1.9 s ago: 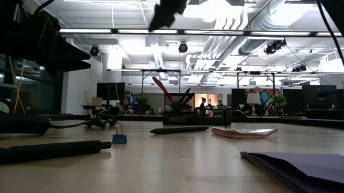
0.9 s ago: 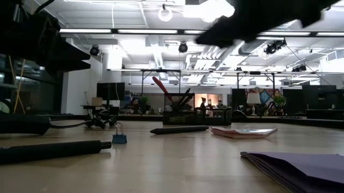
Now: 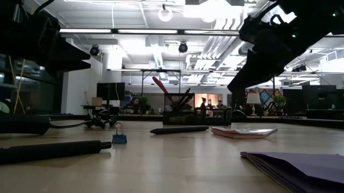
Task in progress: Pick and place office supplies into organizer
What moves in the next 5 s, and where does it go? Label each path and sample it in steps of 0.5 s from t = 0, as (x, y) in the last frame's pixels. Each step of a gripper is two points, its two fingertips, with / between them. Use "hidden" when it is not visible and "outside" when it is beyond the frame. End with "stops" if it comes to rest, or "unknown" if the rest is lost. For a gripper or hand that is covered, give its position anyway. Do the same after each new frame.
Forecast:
robot's right gripper: (228, 89)/(229, 91) (230, 91)/(234, 95) (224, 82)/(228, 88) (202, 82)/(208, 90) (199, 85)/(206, 88) (207, 101)/(212, 102) (226, 109)/(238, 110) (227, 122)/(269, 122) (220, 123)/(265, 122) (223, 139)/(268, 139) (222, 140)/(267, 142)

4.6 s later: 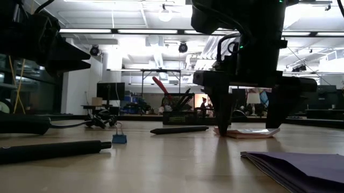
pink sticky note pad: (247, 133) (247, 132) (245, 131) (238, 130) (229, 127) (227, 125) (225, 121) (221, 113) (219, 107) (219, 102) (217, 97)
robot's right gripper: (223, 140)/(268, 140) (221, 140)/(265, 142) (221, 138)/(260, 139) (214, 129)/(252, 133) (216, 128)/(247, 131) (219, 127)/(244, 130) (217, 114)/(238, 117) (219, 104)/(233, 106) (219, 100)/(225, 101) (220, 93)/(221, 93) (220, 75)/(220, 76)

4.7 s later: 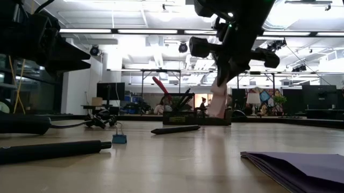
pink sticky note pad: (218, 100) (216, 95) (213, 91) (211, 99) (212, 108) (211, 112) (208, 112) (205, 112) (206, 116) stops
robot's right gripper: (219, 86)/(219, 86) (220, 76)/(220, 76) (212, 82)/(212, 82) (205, 92)/(205, 92) (207, 100)/(207, 100) (201, 103)/(203, 103) (201, 100)/(202, 100) (197, 103)/(200, 103) (201, 96)/(205, 97) (206, 99)/(210, 99) (207, 99)/(212, 100)

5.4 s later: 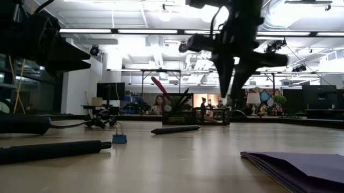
robot's right gripper: (223, 99)/(230, 100) (241, 91)/(250, 93) (290, 68)/(303, 75) (307, 79)/(333, 87) (326, 123)/outside (304, 107)/(327, 111) (324, 93)/outside (308, 121)/outside (273, 142)/outside (236, 136)/outside (260, 150)/outside

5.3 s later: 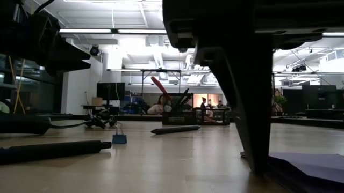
purple note pad with checkered back: (306, 170) (306, 170) (305, 160) (304, 147) (293, 110) (282, 74) (260, 47) (192, 60) (195, 89) (226, 95) (228, 97)
robot's right gripper: (271, 185)/outside (265, 184)/outside (271, 186)/outside (261, 169)/outside (237, 134)/(318, 135) (241, 82)/(301, 80) (231, 71)/(287, 65) (166, 68)/(211, 73) (171, 101)/(211, 105) (213, 97)/(245, 104) (214, 102)/(238, 105)

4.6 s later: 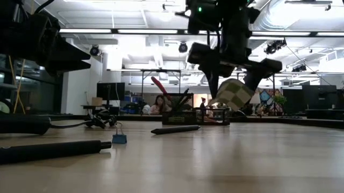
purple note pad with checkered back: (233, 95) (227, 97) (219, 96) (213, 93) (212, 102) (210, 107) (211, 112) (216, 115) stops
robot's right gripper: (215, 100)/(245, 106) (213, 102)/(236, 106) (207, 100)/(226, 105) (203, 100)/(221, 103) (199, 107)/(216, 110) (199, 107)/(216, 110) (197, 107)/(218, 110) (207, 103)/(230, 105) (204, 86)/(228, 94) (186, 72)/(219, 88) (170, 81)/(202, 94)

